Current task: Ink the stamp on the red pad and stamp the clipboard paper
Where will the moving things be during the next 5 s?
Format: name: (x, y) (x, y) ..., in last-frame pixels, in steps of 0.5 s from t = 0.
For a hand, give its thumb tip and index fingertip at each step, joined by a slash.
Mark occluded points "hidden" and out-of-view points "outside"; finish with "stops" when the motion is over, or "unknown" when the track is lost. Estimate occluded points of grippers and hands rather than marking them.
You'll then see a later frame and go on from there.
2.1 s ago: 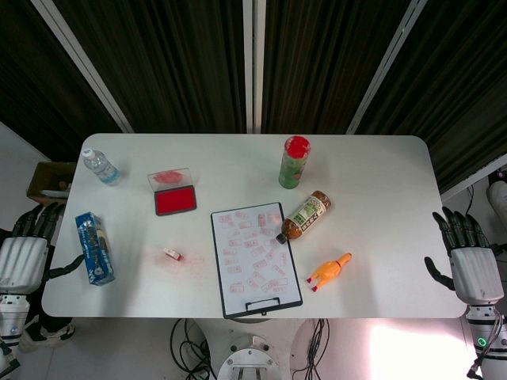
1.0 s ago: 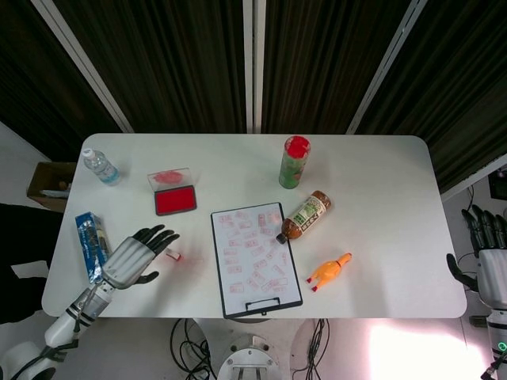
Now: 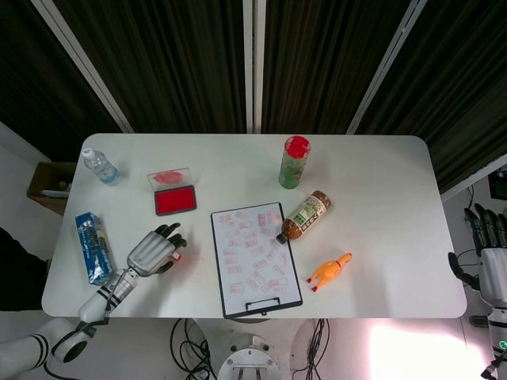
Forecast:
small white and red stamp: (173, 254) (173, 254) (173, 254) (172, 254) (172, 253) (172, 249) (171, 230) (167, 202) (170, 198) (170, 199) (174, 200)
left robot hand: (173, 263)/(185, 244) (173, 260)/(183, 245) (171, 258)/(179, 247) (171, 257)/(177, 247) (171, 256)/(175, 249) (171, 253)/(174, 243) (170, 234)/(171, 225) (169, 206)/(168, 196) (171, 202)/(171, 192) (172, 202)/(172, 192) (176, 204)/(176, 194)
right robot hand: (451, 253)/(465, 209) (447, 254)/(460, 210) (447, 254)/(460, 210) (445, 254)/(458, 210) (444, 255)/(453, 211) (444, 253)/(455, 210) (445, 253)/(457, 210) (448, 253)/(461, 209) (453, 253)/(467, 209) stops

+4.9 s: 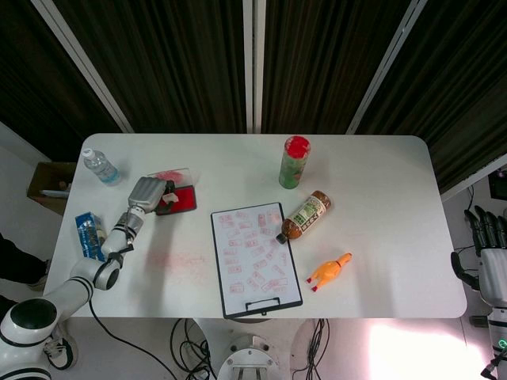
small white and red stamp: (170, 199) (191, 205) (218, 229) (234, 242) (240, 247) (242, 250) (242, 252) (242, 253) (243, 254) (244, 247) (216, 237)
left robot hand: (173, 203)/(172, 192) (191, 209)/(191, 198) (218, 233)/(219, 222) (233, 246)/(235, 236) (240, 251)/(243, 241) (242, 254)/(246, 244) (242, 256)/(246, 246) (243, 257)/(247, 247) (243, 259)/(247, 248) (243, 252)/(247, 241) (217, 241)/(218, 230)

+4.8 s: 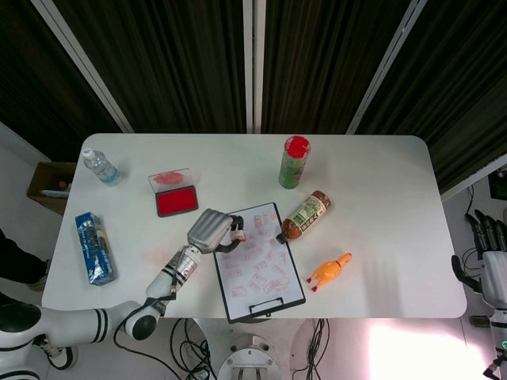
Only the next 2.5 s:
small white and red stamp: (238, 236) (183, 237) (171, 245) (167, 251) stops
left robot hand: (238, 241)/(240, 230) (185, 242)/(185, 231) (173, 250)/(173, 240) (169, 255)/(168, 245) (169, 259)/(172, 244) (160, 259)/(166, 236)

